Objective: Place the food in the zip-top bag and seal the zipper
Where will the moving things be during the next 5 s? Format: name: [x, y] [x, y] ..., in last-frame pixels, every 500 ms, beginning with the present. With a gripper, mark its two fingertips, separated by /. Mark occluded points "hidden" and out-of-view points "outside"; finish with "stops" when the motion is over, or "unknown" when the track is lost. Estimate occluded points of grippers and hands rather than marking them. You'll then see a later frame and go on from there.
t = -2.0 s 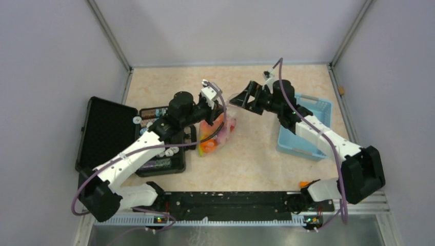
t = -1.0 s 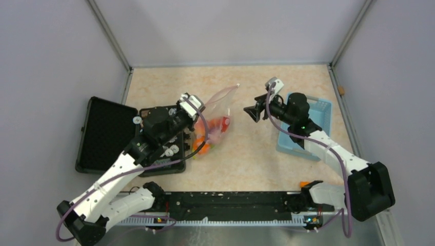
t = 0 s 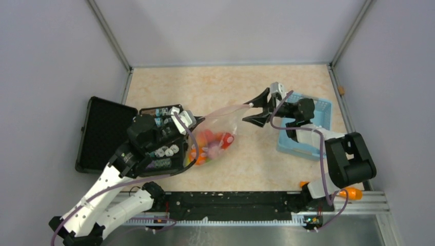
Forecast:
clear zip-top bag with toy food: [214, 135] [214, 134] [217, 131] [218, 131] [218, 132] [226, 130] [233, 127] [234, 130] stops
robot's left gripper: [205, 118]/[205, 118] [204, 117]/[204, 117] [206, 115]/[206, 115] [206, 115]/[206, 115] [209, 117]/[209, 117] [208, 113]/[208, 113] [203, 98]/[218, 117] [244, 89]/[252, 110] [256, 104]/[258, 114] [257, 107]/[258, 112] [258, 109]/[258, 110]
robot's right gripper: [242, 118]/[243, 105] [245, 120]/[244, 113] [247, 114]/[248, 108] [248, 112]/[249, 104] [248, 112]/[248, 104] [248, 108]/[248, 108] [249, 107]/[249, 107] [249, 111]/[249, 111] stops

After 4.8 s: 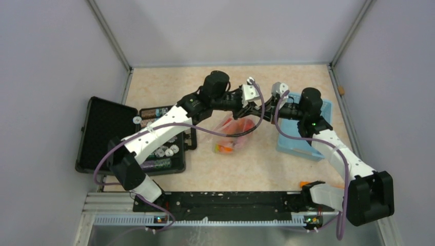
robot's left gripper: [258, 108]/[258, 112] [259, 110]/[259, 110] [258, 109]/[258, 109] [253, 108]/[253, 108] [251, 110]/[251, 110] [250, 112]/[250, 112] [247, 113]/[247, 113] [243, 114]/[243, 114] [243, 111]/[243, 111] [247, 113]/[247, 113] [247, 113]/[247, 113]
robot's right gripper: [250, 112]/[250, 112] [250, 111]/[250, 111] [251, 110]/[251, 110] [251, 111]/[251, 110] [251, 112]/[251, 111] [252, 113]/[252, 112] [253, 113]/[253, 112] [253, 112]/[253, 112] [252, 119]/[256, 104] [250, 111]/[250, 109] [251, 110]/[251, 109]

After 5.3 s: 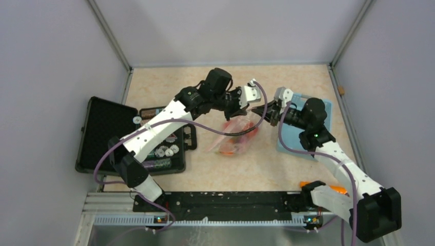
clear zip-top bag with toy food: [235, 135] [234, 133] [233, 133] [233, 133] [232, 134] [234, 132] [235, 129] [236, 126] stops
robot's left gripper: [246, 114]/[246, 114] [241, 114]/[241, 114] [233, 118]/[233, 118] [238, 117]/[238, 117] [242, 115]/[242, 115] [241, 113]/[241, 113] [229, 115]/[229, 115] [213, 116]/[213, 116] [201, 114]/[201, 114] [194, 109]/[202, 119] [189, 98]/[204, 112]
robot's right gripper: [252, 108]/[253, 107] [254, 105]/[254, 104] [252, 104]/[255, 98] [247, 111]/[250, 98] [243, 117]/[243, 112] [244, 110]/[244, 110] [246, 106]/[246, 106] stops

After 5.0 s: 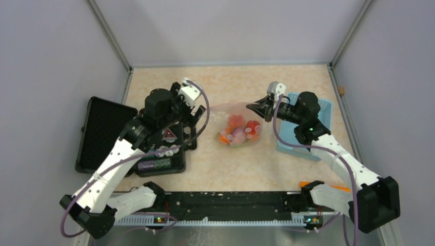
robot's left gripper: [187, 98]/[202, 112] [191, 105]/[202, 118] [202, 110]/[204, 115] [208, 116]/[208, 116] [205, 113]/[208, 121] [208, 114]/[208, 114] [206, 106]/[206, 106] [208, 108]/[208, 108] stops
robot's right gripper: [246, 105]/[247, 104] [250, 105]/[250, 105] [250, 106]/[250, 106] [250, 106]/[250, 106] [249, 105]/[250, 104] [249, 105]/[250, 105] [252, 104]/[261, 88] [231, 111]/[233, 94] [209, 114]/[209, 103] [204, 114]/[204, 107] [204, 110]/[204, 109]

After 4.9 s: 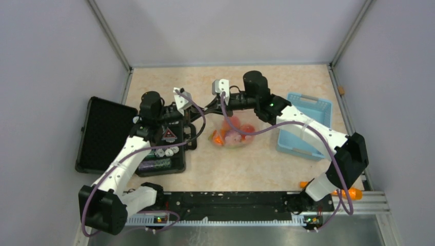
clear zip-top bag with toy food: [235, 126] [236, 126] [239, 125] [241, 125] [241, 125] [241, 125] [241, 125] [241, 125] [240, 125] [241, 123] [243, 122]
robot's left gripper: [209, 111]/[209, 111] [209, 109]/[209, 109] [207, 107]/[207, 107] [213, 107]/[216, 119] [224, 102]/[226, 114] [226, 108]/[226, 108] [226, 107]/[226, 107] [225, 106]/[225, 106] [222, 103]/[222, 103] [220, 101]/[220, 101] [213, 96]/[218, 104]
robot's right gripper: [204, 110]/[204, 109] [209, 108]/[209, 107] [221, 106]/[221, 105] [223, 108]/[223, 107] [222, 110]/[222, 109] [224, 107]/[224, 106] [228, 107]/[228, 106] [237, 108]/[237, 107] [244, 108]/[244, 107] [252, 109]/[253, 108] [263, 111]/[263, 110]

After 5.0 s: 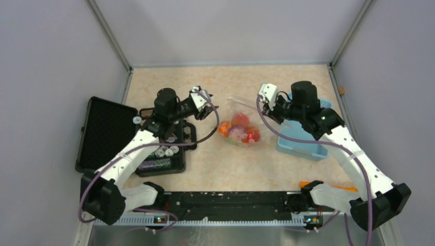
clear zip-top bag with toy food: [243, 122] [242, 123] [241, 123] [241, 124] [238, 123] [235, 123] stops
robot's left gripper: [214, 96]/[219, 106] [236, 85]/[239, 108] [245, 100]/[246, 117] [248, 106]/[248, 106] [237, 105]/[237, 105] [226, 105]/[226, 105] [226, 105]/[226, 105] [222, 94]/[228, 109] [216, 86]/[228, 106] [178, 77]/[201, 85] [151, 94]/[170, 87]
robot's right gripper: [262, 111]/[263, 110] [258, 111]/[258, 110] [256, 109]/[257, 108] [256, 108]/[257, 107] [257, 108]/[258, 107] [259, 106]/[259, 106] [262, 106]/[262, 105] [264, 107]/[271, 97] [264, 100]/[276, 87] [281, 85]/[301, 81] [294, 85]/[312, 90]

